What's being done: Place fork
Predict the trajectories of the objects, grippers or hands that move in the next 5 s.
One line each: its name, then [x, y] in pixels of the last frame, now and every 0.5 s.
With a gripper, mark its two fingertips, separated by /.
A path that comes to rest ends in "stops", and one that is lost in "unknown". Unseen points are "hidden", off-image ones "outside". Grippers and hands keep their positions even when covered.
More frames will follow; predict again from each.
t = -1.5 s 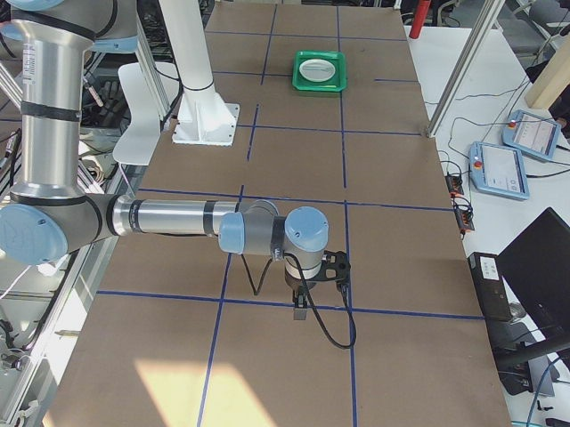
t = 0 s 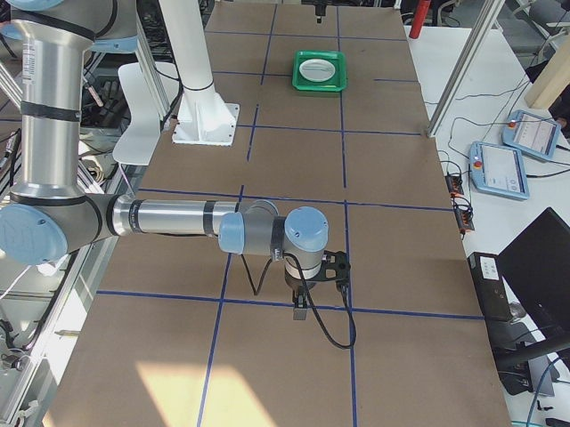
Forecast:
pale green plastic fork: [317, 68] [317, 68] [317, 68] [317, 68] [317, 68] [317, 67] [319, 61] [320, 55] [321, 49] [323, 45] [325, 40]
right gripper: [319, 23]/[319, 20] [321, 50]/[321, 47] [319, 60]/[319, 57] [316, 68]/[316, 64] [315, 70]/[315, 67] [315, 68]/[315, 66] [316, 62]/[316, 60] [317, 56]/[317, 54] [318, 50]/[318, 49] [320, 45]/[320, 44] [323, 40]/[323, 39]

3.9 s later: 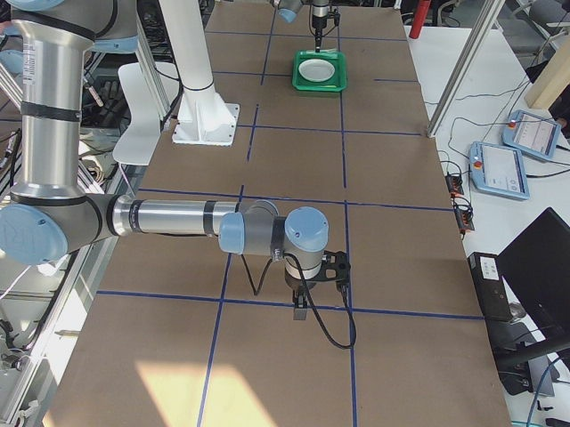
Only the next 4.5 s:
pale green plastic fork: [321, 51] [322, 46] [324, 41] [326, 36] hidden hidden hidden hidden hidden hidden
right gripper: [318, 52]/[318, 50] [320, 47]/[320, 45] [322, 42]/[322, 40] [324, 37]/[324, 35] outside outside outside outside outside outside

